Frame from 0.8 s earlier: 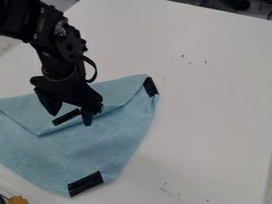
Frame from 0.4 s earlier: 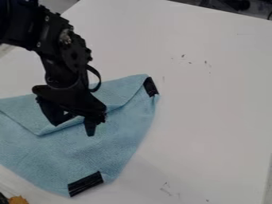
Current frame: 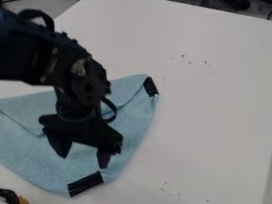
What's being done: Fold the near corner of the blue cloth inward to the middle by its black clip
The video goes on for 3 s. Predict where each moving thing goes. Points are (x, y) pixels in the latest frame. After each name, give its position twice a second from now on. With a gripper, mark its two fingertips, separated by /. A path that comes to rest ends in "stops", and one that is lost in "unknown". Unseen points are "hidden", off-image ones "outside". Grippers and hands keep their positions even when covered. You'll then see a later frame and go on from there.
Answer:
blue cloth with black clips: (78, 132) (78, 132) (78, 132) (78, 132) (78, 122) (79, 112) (81, 111)
black robot gripper: (64, 158)/(103, 168) (71, 165)/(103, 174) (79, 173)/(104, 180) (86, 180)/(104, 185) (96, 151)/(107, 154) (104, 117)/(109, 118) (101, 109)/(106, 110)

